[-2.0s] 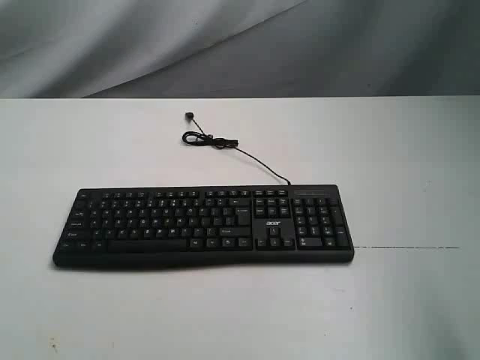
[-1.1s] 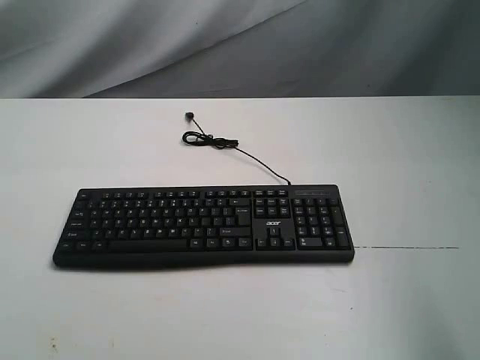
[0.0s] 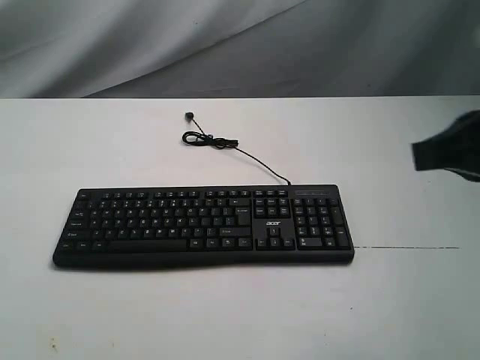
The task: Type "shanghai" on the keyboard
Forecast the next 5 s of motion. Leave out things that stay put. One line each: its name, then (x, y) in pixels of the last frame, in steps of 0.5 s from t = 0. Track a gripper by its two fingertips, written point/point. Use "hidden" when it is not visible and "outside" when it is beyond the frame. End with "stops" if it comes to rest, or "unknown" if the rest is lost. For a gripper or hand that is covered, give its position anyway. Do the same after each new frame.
robot's right gripper: (424, 156)/(424, 156) (222, 176)/(222, 176) (133, 203)/(133, 203) (102, 195)/(102, 195) (94, 209)/(94, 209) (105, 212)/(105, 212) (97, 213)/(97, 213) (99, 214)/(99, 214) (102, 220)/(102, 220) stops

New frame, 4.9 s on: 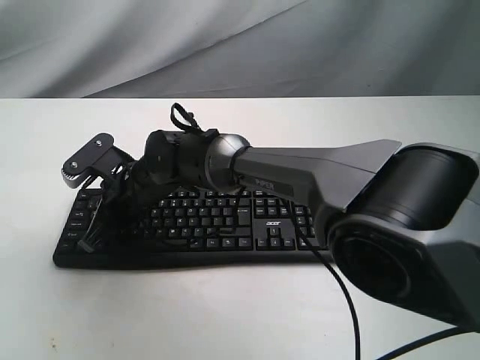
robot's right gripper: (104, 221)/(104, 221) (98, 210)/(98, 210) (143, 198)/(143, 198) (153, 216)/(153, 216) (153, 215)/(153, 215) (154, 222)/(154, 222) (147, 207)/(147, 207) (89, 208)/(89, 208) (88, 215)/(88, 215) (90, 221)/(90, 221) (86, 223)/(86, 223)

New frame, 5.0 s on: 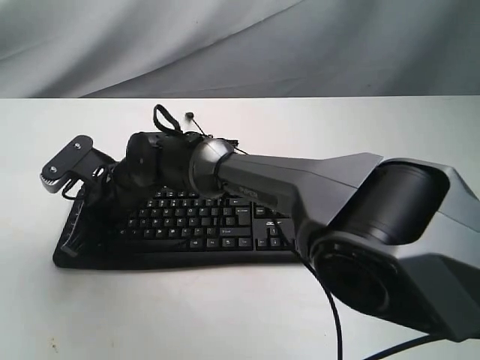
robot's right gripper: (86, 223)/(86, 223) (119, 185)/(119, 185) (161, 219)/(161, 219) (156, 226)/(156, 226) (156, 224)/(156, 224) (155, 232)/(155, 232) (127, 202)/(127, 202) (136, 211)/(136, 211) (141, 224)/(141, 224) (143, 202)/(143, 202) (152, 208)/(152, 208)

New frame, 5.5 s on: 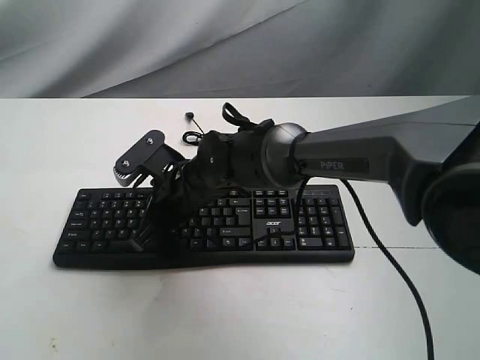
robot's right gripper: (154, 216)/(154, 216) (153, 222)/(153, 222) (146, 208)/(146, 208) (97, 201)/(97, 201) (88, 218)/(88, 218) (88, 219)/(88, 219) (86, 223)/(86, 223) (111, 175)/(111, 175) (181, 199)/(181, 199) (174, 208)/(174, 208) (173, 203)/(173, 203)

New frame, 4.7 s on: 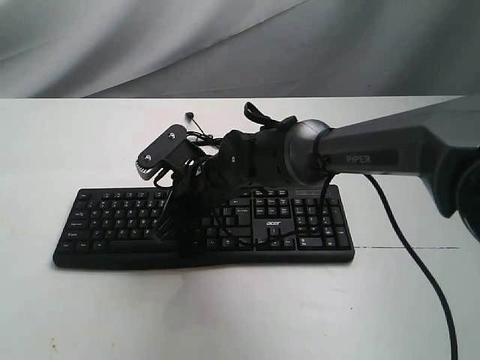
robot's right gripper: (173, 209)/(173, 209) (173, 202)/(173, 202) (176, 210)/(176, 210) (177, 175)/(177, 175) (258, 186)/(258, 186) (293, 173)/(293, 173) (459, 81)/(459, 81) outside outside outside outside

